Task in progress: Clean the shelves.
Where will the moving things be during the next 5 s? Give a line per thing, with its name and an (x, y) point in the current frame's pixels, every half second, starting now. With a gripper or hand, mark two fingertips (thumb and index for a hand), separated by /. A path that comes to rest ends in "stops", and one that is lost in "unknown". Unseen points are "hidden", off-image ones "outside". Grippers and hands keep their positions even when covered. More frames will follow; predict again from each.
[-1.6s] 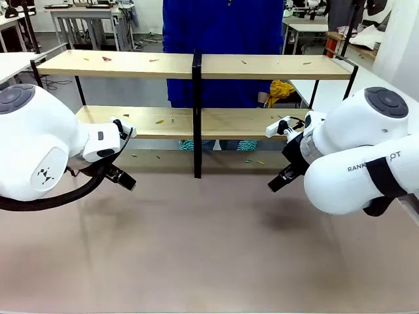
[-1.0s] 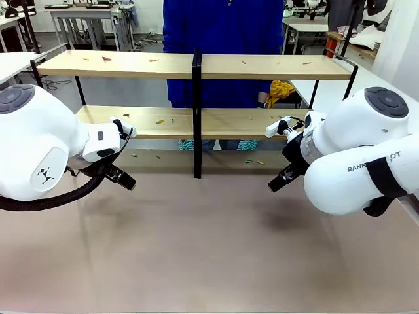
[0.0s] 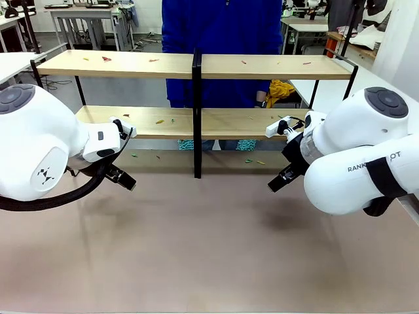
teal microfiber duster: (187, 139) (187, 138) (187, 138) (195, 131) (233, 101) (224, 64) (204, 25) (185, 3) (169, 8) (162, 10) (162, 10)
left gripper: (132, 189)/(135, 185) (86, 149)/(89, 144) (41, 109)/(43, 104) (5, 73)/(7, 68) (11, 55)/(13, 49) (33, 44)/(35, 39) (59, 35)/(61, 31) (76, 33)/(78, 29) (79, 42)/(81, 38) (81, 45)/(83, 41) (81, 44)/(83, 40)
right gripper: (273, 190)/(270, 186) (303, 160)/(300, 155) (333, 130)/(330, 124) (356, 104)/(353, 98) (352, 97)/(350, 92) (346, 96)/(344, 90) (339, 96)/(337, 90) (335, 96)/(333, 90) (334, 96)/(332, 91) (321, 83)/(318, 77) (299, 60)/(297, 54)
hand on the left: (189, 130)/(184, 135) (189, 129)/(184, 135) (189, 129)/(184, 135) (194, 122)/(189, 128) (219, 88)/(217, 94) (213, 54)/(209, 58) (199, 20)/(192, 22) (186, 4)/(183, 3) (172, 15)/(186, 12) (167, 19)/(187, 14) (167, 18)/(187, 13)

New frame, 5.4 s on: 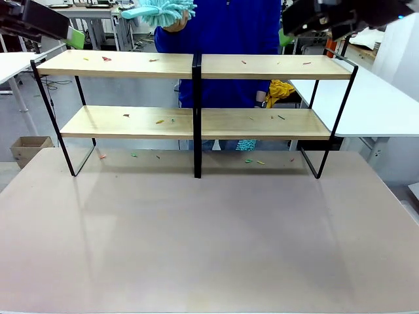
left gripper: (82, 43)/(84, 40) (82, 43)/(84, 40) (82, 43)/(84, 40) (82, 43)/(84, 40) (82, 43)/(84, 40) (82, 43)/(84, 40) (82, 43)/(84, 40) (83, 41)/(85, 33) (76, 38)/(81, 10) (96, 40)/(101, 1) (126, 42)/(132, 0)
right gripper: (282, 42)/(280, 35) (260, 31)/(259, 27) (259, 46)/(257, 41) (271, 65)/(269, 61) (272, 71)/(270, 67) stops

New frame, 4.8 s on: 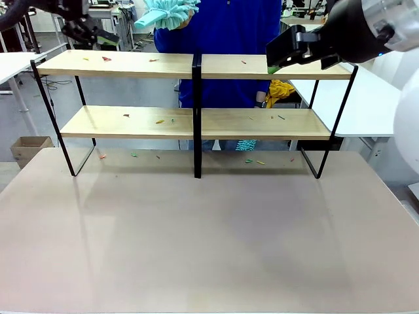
teal microfiber duster: (170, 12) (167, 11) (167, 10) (167, 10) (166, 9) (97, 7) (5, 3) hidden hidden hidden hidden
teal microfiber duster: (247, 137) (247, 137) (247, 137) (249, 138) (252, 138) (253, 139) (252, 141) (249, 143) (246, 141) (227, 133) (194, 101)
left gripper: (117, 43)/(122, 0) (139, 39)/(145, 0) (149, 37)/(155, 0) (151, 32)/(157, 2) (154, 23)/(157, 8) outside outside outside outside outside outside
hand on the left: (175, 16)/(192, 10) (173, 15)/(191, 10) (173, 14)/(191, 9) (175, 14)/(192, 10) (177, 14)/(194, 9) (184, 67)/(192, 66) (190, 140)/(186, 144) (183, 147)/(178, 152) (194, 138)/(189, 144) (198, 112)/(194, 119) (179, 73)/(174, 79)
hand on the right: (251, 129)/(255, 135) (251, 129)/(255, 135) (251, 129)/(256, 135) (253, 129)/(257, 136) (256, 130)/(261, 137) (257, 136)/(262, 142) (255, 142)/(260, 150) (247, 144)/(252, 151) (246, 141)/(250, 148) (254, 133)/(257, 140) (264, 128)/(267, 135)

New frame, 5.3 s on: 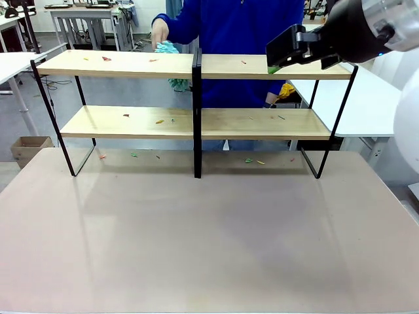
teal microfiber duster: hidden (39, 106) (8, 55) hidden hidden hidden hidden hidden (28, 85) (60, 117) (93, 149)
teal microfiber duster: (174, 65) (176, 84) (174, 96) (146, 107) (119, 119) (106, 119) (152, 109) (183, 140) (181, 151) hidden hidden
small dark red scrap: (126, 116) (126, 116) (126, 116) (112, 144) (97, 172) (85, 195) stops
small yellow scrap: (160, 122) (160, 122) (160, 122) (129, 153) (98, 185) (74, 211) stops
small teal scrap: (172, 120) (172, 120) hidden hidden hidden (81, 201) stops
hand on the left: (162, 41)/(155, 48) (180, 58)/(173, 63) (184, 63)/(177, 67) (156, 74)/(148, 77) (128, 85)/(119, 87) (115, 90)/(105, 92) (161, 92)/(153, 95) (185, 123)/(180, 128) (181, 138)/(176, 144) (177, 138)/(172, 143) (173, 137)/(168, 142)
hand on the right: (261, 128)/(264, 135) (255, 128)/(259, 135) (250, 127)/(253, 134) (249, 127)/(252, 134) (249, 127)/(251, 135) (249, 128)/(252, 135) (256, 129)/(259, 135) (255, 132)/(256, 139) (248, 137)/(246, 144) (252, 139)/(251, 146) (255, 141)/(256, 148)

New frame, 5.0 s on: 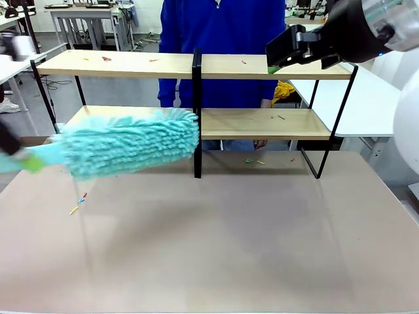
teal microfiber duster: (93, 149) (166, 152) (192, 147) (204, 137) (216, 128) (223, 120) (237, 119) (249, 120) (263, 126) (270, 142) (248, 146)
teal microfiber duster: hidden (162, 115) (143, 130) hidden hidden (139, 128) (162, 121) (177, 134) (175, 156) hidden hidden
left gripper: (37, 168)/(39, 160) (137, 176)/(136, 168) (169, 173)/(166, 166) (190, 164)/(185, 159) (212, 155)/(204, 152) (224, 147)/(215, 145) (241, 148)/(233, 147) (253, 148)/(244, 147) (262, 150)/(253, 148) (251, 160)/(248, 153) (212, 159)/(212, 152)
hand on the left: (173, 137)/(168, 142) (163, 90)/(158, 93) (158, 97)/(151, 99) outside outside outside outside outside (179, 146)/(172, 147) (179, 148)/(170, 149) (174, 112)/(166, 115)
hand on the right: (255, 141)/(256, 148) (247, 136)/(244, 142) (254, 133)/(253, 140) (253, 133)/(252, 139) (253, 132)/(252, 139) (251, 132)/(251, 139) (251, 131)/(251, 138) (251, 131)/(251, 138) outside outside outside

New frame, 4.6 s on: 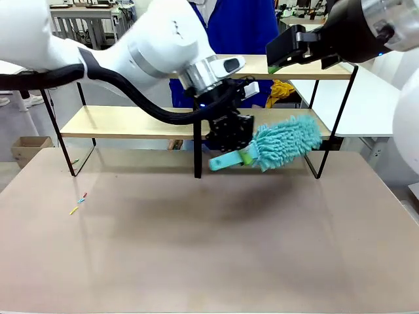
teal microfiber duster: (271, 145) (242, 147) (213, 148) (130, 152) (83, 180) (70, 215) (36, 211) (22, 204) (18, 206) (12, 138) (1, 47)
teal microfiber duster: hidden hidden (196, 82) (179, 25) (159, 24) (118, 31) (64, 33) (77, 21) (158, 58) hidden hidden
small yellow scrap: hidden hidden (86, 59) hidden (86, 59) (86, 59) (72, 65) (44, 160) hidden hidden (35, 220)
small red scrap: hidden hidden hidden hidden (107, 59) (103, 59) (83, 68) (75, 155) hidden hidden (79, 206)
small orange scrap: hidden hidden hidden (154, 60) (154, 60) hidden hidden hidden hidden hidden (50, 213)
left gripper: (249, 162)/(247, 154) (203, 159)/(203, 151) (156, 156)/(158, 148) (70, 182)/(71, 173) (19, 215)/(19, 206) (18, 237)/(19, 228) outside outside outside outside outside
hand on the left: (179, 148)/(170, 150) (173, 103)/(165, 106) (166, 59)/(159, 63) (173, 16)/(166, 18) (166, 6)/(156, 4) (142, 7)/(133, 6) outside (36, 4)/(29, 8) (118, 53)/(111, 58) (167, 112)/(160, 117) (175, 147)/(170, 151)
hand on the right: outside outside (255, 133)/(253, 139) (259, 134)/(256, 140) (258, 135)/(255, 141) (258, 136)/(255, 143) (256, 135)/(254, 142) (255, 135)/(254, 141) (254, 138)/(253, 146) (255, 143)/(256, 150) (257, 147)/(261, 152)

